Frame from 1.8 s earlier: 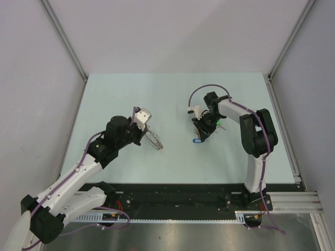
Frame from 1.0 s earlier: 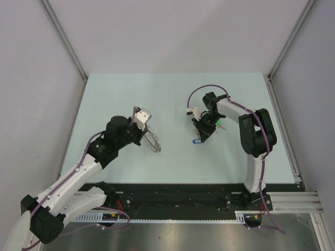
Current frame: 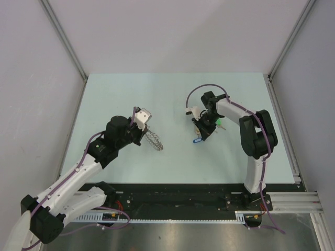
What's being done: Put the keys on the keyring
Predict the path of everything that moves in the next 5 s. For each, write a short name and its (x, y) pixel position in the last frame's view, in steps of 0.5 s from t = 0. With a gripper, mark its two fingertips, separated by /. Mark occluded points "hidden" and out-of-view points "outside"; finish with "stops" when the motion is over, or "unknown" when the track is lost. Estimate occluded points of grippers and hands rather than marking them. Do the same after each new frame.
metal keyring disc: (153, 139) (156, 138) (163, 136) (167, 137) (168, 145) (170, 146) (172, 147) stops
key with blue tag: (198, 140) (205, 128) (184, 130) (178, 130) (179, 133) (178, 138) (176, 140) stops
robot's left gripper: (147, 130)/(147, 130) (150, 131)/(150, 131) (159, 125)/(159, 125) (165, 129)/(165, 129) (167, 137)/(167, 137) (169, 138)/(169, 138) (170, 139)/(170, 139) stops
robot's right gripper: (203, 139)/(203, 139) (194, 128)/(194, 128) (185, 124)/(185, 124) (179, 128)/(179, 128) (180, 131)/(180, 131) (179, 135)/(179, 135) (177, 137)/(177, 137) stops

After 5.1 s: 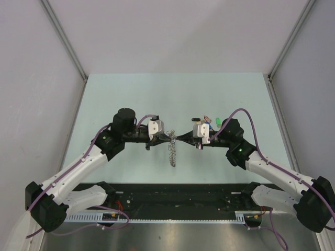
robot's left gripper: (171, 140)/(171, 140) (171, 140)/(171, 140) (170, 141)/(170, 141) (169, 142)/(169, 142) (168, 143)/(168, 143) (167, 144)/(167, 144) (166, 144)/(166, 144) (167, 138)/(167, 138) (169, 133)/(169, 133) stops
robot's right gripper: (175, 137)/(175, 137) (175, 138)/(175, 138) (174, 139)/(174, 139) (173, 139)/(173, 139) (172, 140)/(172, 140) (170, 141)/(170, 141) (168, 141)/(168, 141) (169, 139)/(169, 139) (172, 134)/(172, 134) (173, 138)/(174, 131) (173, 136)/(174, 130)

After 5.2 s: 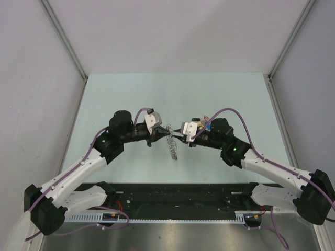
metal keyring disc: (172, 142) (172, 142) (170, 148) (171, 152) (173, 156) (173, 157) (172, 156) (173, 153) (173, 151) (173, 149) (173, 148)
robot's left gripper: (170, 133)/(170, 133) (170, 132)/(170, 132) (165, 126)/(168, 133) (165, 134)/(166, 144) (168, 141)/(168, 147) (170, 146)/(169, 148) (171, 147)/(171, 147) (171, 141)/(171, 141) (171, 138)/(171, 138) (171, 137)/(171, 137) (171, 134)/(171, 134)
robot's right gripper: (173, 135)/(173, 131) (173, 133)/(173, 133) (172, 135)/(172, 135) (173, 142)/(173, 142) (171, 146)/(171, 146) (171, 146)/(171, 146) (171, 146)/(171, 146) (175, 141)/(175, 141) (176, 140)/(176, 140) stops

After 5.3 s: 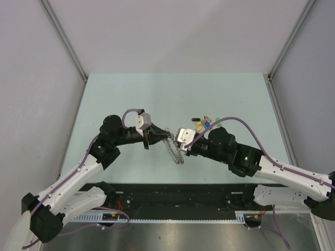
metal keyring disc: (173, 147) (174, 146) (174, 146) (171, 145) (175, 149) (172, 152) (169, 156) (170, 156) (172, 155) (173, 153) (170, 152)
robot's left gripper: (171, 134)/(171, 134) (171, 134)/(171, 134) (170, 134)/(170, 134) (169, 132)/(169, 132) (166, 125)/(168, 131) (168, 131)/(169, 142) (171, 140)/(171, 148) (173, 146)/(173, 148) (173, 147)/(173, 147) (172, 141)/(172, 141) (172, 139)/(172, 139)
robot's right gripper: (175, 140)/(176, 137) (173, 137)/(175, 134) (174, 135)/(174, 135) (171, 135)/(171, 135) (174, 136)/(174, 136) (176, 141)/(176, 141) (174, 144)/(174, 144) (173, 147)/(173, 147) (174, 146)/(174, 146) (177, 143)/(177, 143) (175, 142)/(175, 142)

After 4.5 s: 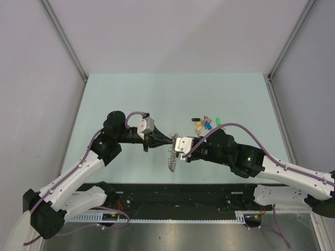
metal keyring disc: (173, 153) (170, 152) (169, 144) (169, 139) (167, 137) (160, 136) (146, 148) (148, 162) (156, 156) stops
key with blue tag: hidden hidden (172, 141) (166, 135) (158, 134) hidden hidden (140, 152) (147, 147) stops
robot's left gripper: (172, 141)/(172, 141) (172, 138)/(172, 138) (170, 133)/(170, 133) (167, 128)/(167, 128) (163, 125)/(163, 125) (157, 125)/(157, 125) (144, 137)/(144, 137) (157, 147)/(157, 147) (161, 131)/(168, 135) (169, 142)/(174, 146) (172, 147)/(175, 150)
robot's right gripper: (177, 143)/(177, 143) (175, 141)/(175, 141) (176, 147)/(180, 137) (175, 151)/(187, 135) (180, 139)/(196, 131) (184, 132)/(201, 124) (180, 139)/(196, 128) (187, 142)/(203, 133) (187, 144)/(201, 136) (188, 143)/(201, 138) (190, 145)/(203, 139)

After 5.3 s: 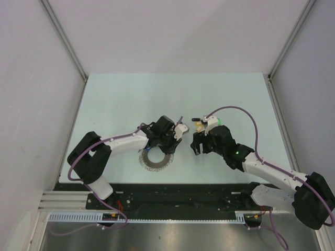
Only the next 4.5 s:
robot's left gripper: (172, 149)/(174, 152) (168, 143)/(172, 147) (149, 128)/(160, 135) (138, 129)/(151, 136) stops
robot's right gripper: (191, 145)/(204, 140) (185, 147)/(193, 142) (180, 151)/(182, 149) (173, 149)/(174, 147) (173, 151)/(173, 150) (172, 151)/(172, 151) stops

